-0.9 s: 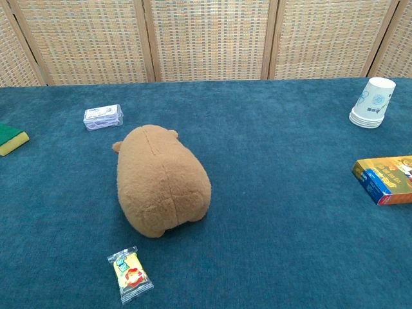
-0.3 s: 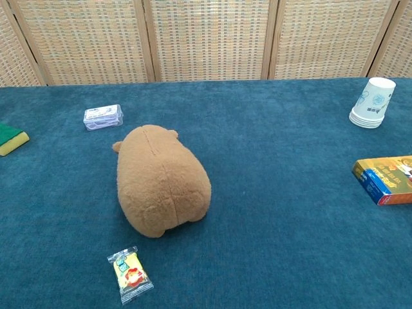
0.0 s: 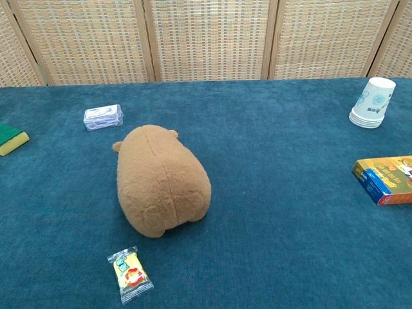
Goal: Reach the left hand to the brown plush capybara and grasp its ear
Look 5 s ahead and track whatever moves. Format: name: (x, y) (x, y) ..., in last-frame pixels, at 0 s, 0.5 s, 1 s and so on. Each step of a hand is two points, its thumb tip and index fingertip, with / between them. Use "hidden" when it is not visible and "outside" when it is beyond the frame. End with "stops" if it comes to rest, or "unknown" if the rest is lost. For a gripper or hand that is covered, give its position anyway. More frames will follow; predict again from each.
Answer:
black five-fingered robot hand: outside outside (0, 126)/(6, 114) (29, 121)/(37, 109) (78, 133)/(82, 126) (100, 142)/(104, 137) (112, 142)/(115, 138) (117, 149)/(120, 143) (122, 148)/(123, 141) (127, 142)/(127, 135) (129, 140)/(129, 133)

